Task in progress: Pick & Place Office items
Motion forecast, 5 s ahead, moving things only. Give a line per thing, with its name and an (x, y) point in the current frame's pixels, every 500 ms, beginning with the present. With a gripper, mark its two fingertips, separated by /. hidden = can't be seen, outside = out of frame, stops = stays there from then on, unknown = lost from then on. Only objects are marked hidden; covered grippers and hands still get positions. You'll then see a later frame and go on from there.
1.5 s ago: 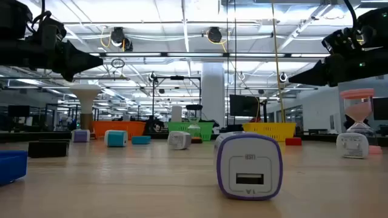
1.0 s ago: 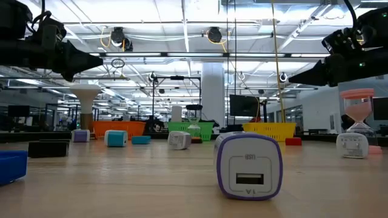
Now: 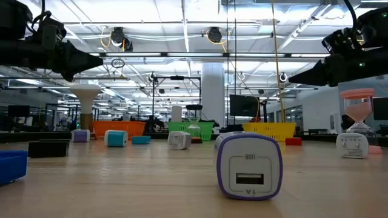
robot's left gripper: (104, 63)/(104, 61) (104, 63)/(104, 61) (104, 63)/(104, 61) (104, 46)/(103, 44) (100, 28)/(99, 26) (113, 45)/(113, 43) (122, 42)/(123, 40) (127, 51)/(128, 49) (129, 62)/(130, 60) (106, 87)/(108, 86) (82, 113)/(92, 113)

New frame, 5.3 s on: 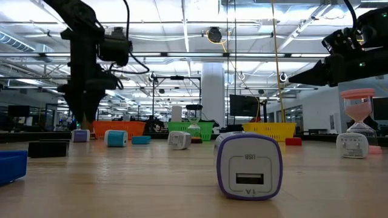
small purple and white USB charger: (81, 136) (80, 136) (78, 136) (129, 119) (134, 121) (138, 125) (141, 133) stops
robot's left gripper: (79, 122)/(88, 123) (77, 135)/(84, 138) (78, 137)/(81, 139) (133, 116)/(138, 114) (131, 118)/(135, 116) (140, 129)/(145, 128) (143, 133)/(149, 133) (131, 127)/(137, 126) (138, 107)/(141, 104) (138, 118)/(138, 117) (140, 128)/(138, 128)

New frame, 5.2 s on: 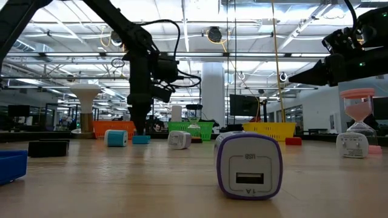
small purple and white USB charger: (139, 134) (147, 125) (170, 94) (178, 113) (182, 117) hidden hidden hidden hidden hidden hidden
robot's left gripper: (140, 134)/(138, 135) (145, 123)/(147, 123) (170, 98)/(175, 96) (179, 116)/(185, 115) (181, 117)/(188, 116) (179, 125)/(185, 123) (179, 130)/(186, 128) (179, 130)/(187, 128) (179, 129)/(185, 129) (177, 119)/(183, 119) (184, 120)/(185, 120)

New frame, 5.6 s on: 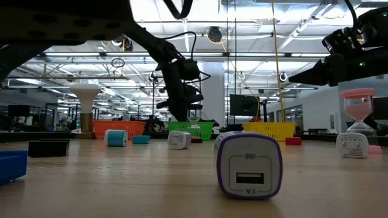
robot's left gripper: (185, 126)/(185, 126) (182, 126)/(183, 126) (182, 111)/(182, 111) (187, 84)/(187, 84) (164, 79)/(164, 79) (160, 83)/(160, 83) (160, 83)/(161, 83) (160, 84)/(161, 83) (162, 85)/(162, 84) (166, 71)/(166, 70) (166, 70)/(166, 70)
robot's right gripper: (292, 93)/(292, 93) (292, 93)/(292, 93) (292, 93)/(292, 93) (292, 93)/(292, 93) (292, 93)/(292, 93) (289, 75)/(289, 75) (288, 47)/(288, 47) (272, 64)/(272, 64) (267, 62)/(267, 62) (279, 69)/(279, 69) (316, 58)/(321, 60)

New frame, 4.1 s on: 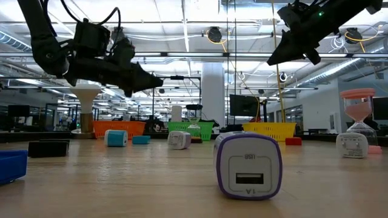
pink hourglass: (360, 121) (360, 121) (360, 121) (360, 121) (360, 121) (360, 121) (362, 121) (350, 110) (323, 101) (316, 114) (307, 125)
robot's left gripper: (164, 82)/(164, 81) (166, 70)/(166, 70) stops
robot's right gripper: (269, 63)/(269, 63) (284, 68)/(284, 68) (326, 57)/(334, 60) (350, 70)/(374, 71) (357, 90)/outside (364, 116)/outside (350, 128)/(366, 128) (344, 120)/(358, 121) (310, 108)/(319, 108) (305, 125)/(312, 124) (299, 129)/(309, 128)

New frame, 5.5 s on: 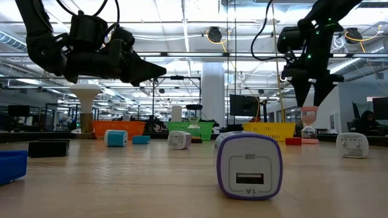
pink hourglass: (309, 125) (309, 125) (296, 111) (283, 108) (276, 118) (275, 123) stops
robot's left gripper: (166, 70)/(166, 70) (166, 70)/(166, 70) (166, 70)/(166, 70) (166, 70)/(166, 70) (166, 70)/(166, 70) (166, 70)/(166, 70) (166, 70)/(166, 70) (166, 70)/(166, 70) (166, 70)/(166, 70) (170, 65)/(169, 63) (188, 67)/(188, 65)
robot's right gripper: (299, 107)/(314, 107) (300, 116)/(314, 114) (299, 111)/(308, 111) (273, 97)/(281, 97) (270, 111)/(278, 110) (271, 117)/(278, 116) (272, 121)/(280, 119) (270, 103)/(278, 102) (272, 95)/(274, 95) (264, 88)/(264, 88) (263, 77)/(263, 77)

